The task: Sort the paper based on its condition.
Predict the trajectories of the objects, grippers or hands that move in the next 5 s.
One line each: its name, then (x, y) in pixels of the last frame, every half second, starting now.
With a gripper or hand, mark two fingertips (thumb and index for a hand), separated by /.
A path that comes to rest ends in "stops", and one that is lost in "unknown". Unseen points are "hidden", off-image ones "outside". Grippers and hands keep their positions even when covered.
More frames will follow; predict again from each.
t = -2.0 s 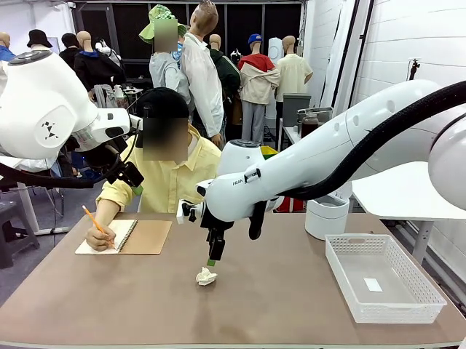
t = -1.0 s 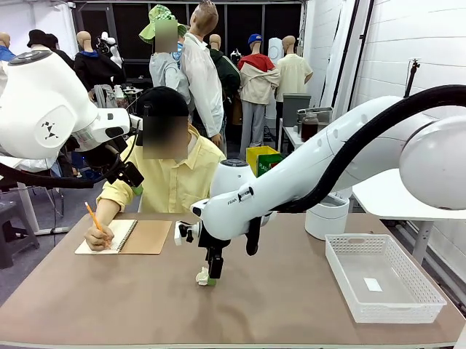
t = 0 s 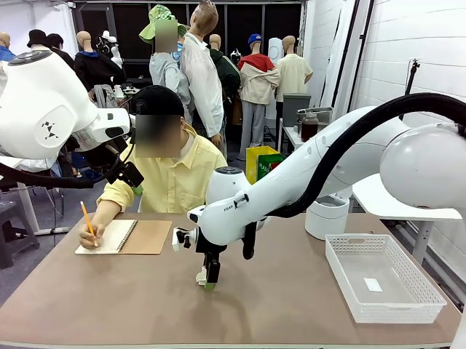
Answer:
crumpled paper ball: (206, 277) (206, 277) (205, 277) (213, 267) (257, 229) (302, 212) (305, 208) (315, 198) (320, 194) (325, 191) (328, 193)
robot's right gripper: (201, 268)/(202, 292) (200, 271)/(200, 292) (199, 278)/(199, 287) (204, 273)/(204, 276) (269, 222)/(269, 225) (307, 211)/(306, 214) (307, 212)/(306, 214) (325, 195)/(323, 198) (332, 191)/(330, 194) (330, 186)/(328, 189) (333, 191)/(331, 194)

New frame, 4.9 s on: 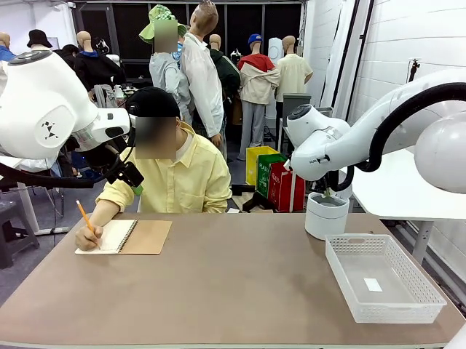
orange pencil: (88, 225) (89, 224) (88, 225) (88, 225) (84, 225) (81, 226) (80, 226) (79, 226) stops
hand on the left: (100, 237)/(96, 243) (100, 237)/(95, 243) (98, 237)/(93, 243) (97, 237)/(93, 243) (95, 237)/(91, 243) (93, 237)/(90, 243) (92, 237)/(89, 243) (91, 237)/(89, 244) (90, 237)/(88, 243) stops
robot's right gripper: (333, 190)/(331, 193) (333, 190)/(331, 193) (335, 189)/(330, 196) (337, 177)/(325, 193) (334, 172)/(320, 190) (335, 172)/(320, 190) (335, 172)/(320, 190) (335, 172)/(320, 190) (311, 166)/(297, 184) (285, 165)/(274, 182) (278, 174)/(266, 189)

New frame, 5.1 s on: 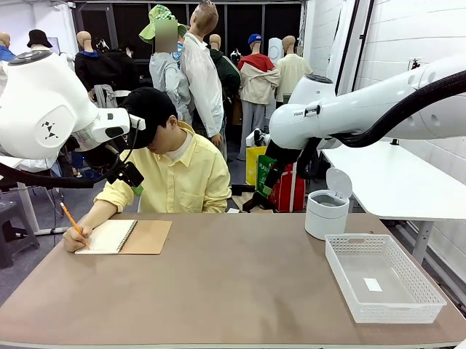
orange pencil: (76, 226) (76, 225) (76, 225) (74, 225) (73, 225) (71, 225) (70, 224) (69, 224) (110, 216) (148, 216) (164, 224)
hand on the left: (87, 237)/(85, 243) (86, 237)/(84, 243) (86, 236)/(84, 242) (84, 237)/(81, 243) (82, 237)/(79, 243) (81, 238)/(78, 243) (79, 238)/(76, 243) (78, 237)/(75, 242) (120, 225)/(118, 231) (141, 222)/(138, 228) (128, 230)/(125, 237)
robot's right gripper: (278, 174)/(267, 190) (277, 174)/(265, 189) (272, 171)/(258, 182) (267, 169)/(251, 182) stops

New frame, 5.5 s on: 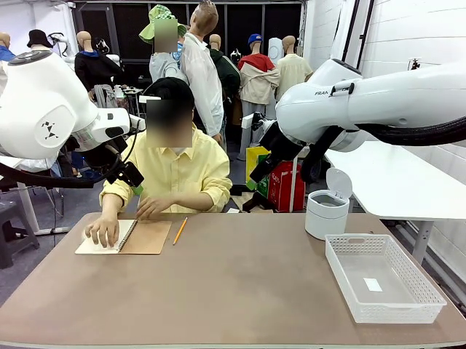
white notebook page: (105, 236) (105, 236) (111, 231) (114, 224) (119, 217) (135, 204) (157, 196) (164, 198) (170, 198) (191, 203) (214, 208)
hand on the left: (115, 238)/(112, 246) (119, 237)/(114, 250) (130, 228)/(122, 238) (124, 222)/(110, 231) (127, 209)/(125, 226) (145, 186)/(150, 207) (162, 182)/(161, 193) (161, 189)/(164, 195) (160, 190)/(163, 195) (153, 194)/(156, 199) (146, 198)/(147, 205)
hand on the right: (139, 208)/(136, 217) (135, 224)/(135, 239) (137, 225)/(135, 239) (137, 226)/(135, 239) (139, 226)/(135, 239) (139, 227)/(135, 239) (151, 201)/(144, 210) (180, 190)/(169, 198) (183, 199)/(178, 204) (201, 205)/(196, 209) (222, 208)/(215, 213)

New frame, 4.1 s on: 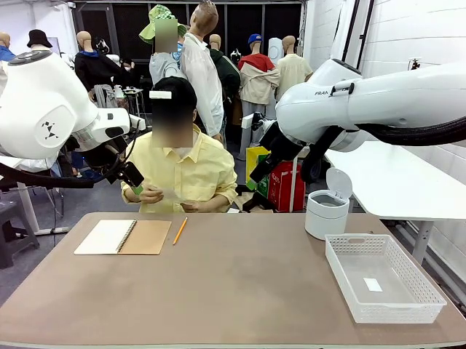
white notebook page: (172, 198) (196, 204) (219, 209) (238, 215) (237, 222) (237, 224) stops
hand on the left: (159, 190)/(163, 195) (152, 195)/(154, 201) (144, 199)/(145, 206) (138, 203)/(138, 211) (140, 202)/(139, 210) (142, 201)/(141, 209) stops
hand on the right: (183, 201)/(180, 205) (205, 205)/(200, 209) (226, 209)/(219, 214) (243, 214)/(236, 220) (242, 221)/(237, 227) (242, 222)/(237, 228) (242, 222)/(237, 228) (243, 222)/(237, 228) stops
robot's right gripper: (266, 171)/(250, 184) (266, 171)/(250, 184) (266, 171)/(250, 184) (266, 171)/(250, 184) (271, 180)/(252, 188) (274, 209)/(250, 202) (271, 222)/(246, 211) (273, 220)/(248, 208) (282, 229)/(259, 208) (274, 240)/(260, 211) (268, 250)/(259, 219)

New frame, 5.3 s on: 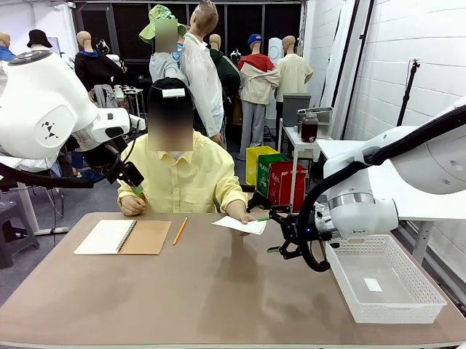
orange pencil: (180, 231) (180, 231) (180, 231) (180, 231) (180, 231) (179, 231) (178, 230) (170, 214) (146, 198) (123, 204) (101, 209)
white notebook page: (240, 225) (241, 226) (243, 228) (247, 231) (286, 228) (324, 232) (351, 248) (350, 257) (360, 253) (364, 262) (368, 272)
hand on the left: (145, 201)/(145, 209) (146, 201)/(146, 209) (146, 201)/(146, 209) (146, 201)/(146, 209) (146, 201)/(146, 209) (148, 202)/(147, 209) (154, 204)/(151, 211) (156, 208)/(153, 213) (146, 203)/(141, 209) (130, 209)/(127, 215) (114, 215)/(113, 222)
hand on the right: (245, 222)/(241, 230) (246, 223)/(242, 230) (247, 223)/(242, 231) (253, 218)/(245, 226) (220, 212)/(222, 221) (190, 212)/(198, 220) (182, 219)/(185, 224) (175, 207)/(174, 214) (156, 177)/(152, 170) (147, 193)/(143, 193) (139, 209)/(134, 216)
robot's right gripper: (268, 252)/(260, 221) (263, 245)/(259, 224) (259, 237)/(258, 233) (264, 230)/(264, 230) (293, 211)/(293, 211) (345, 213)/(344, 213) (366, 233)/(365, 233) (371, 250)/(371, 250) (387, 251)/(386, 251) (387, 264)/(386, 264) (385, 270)/(385, 270)

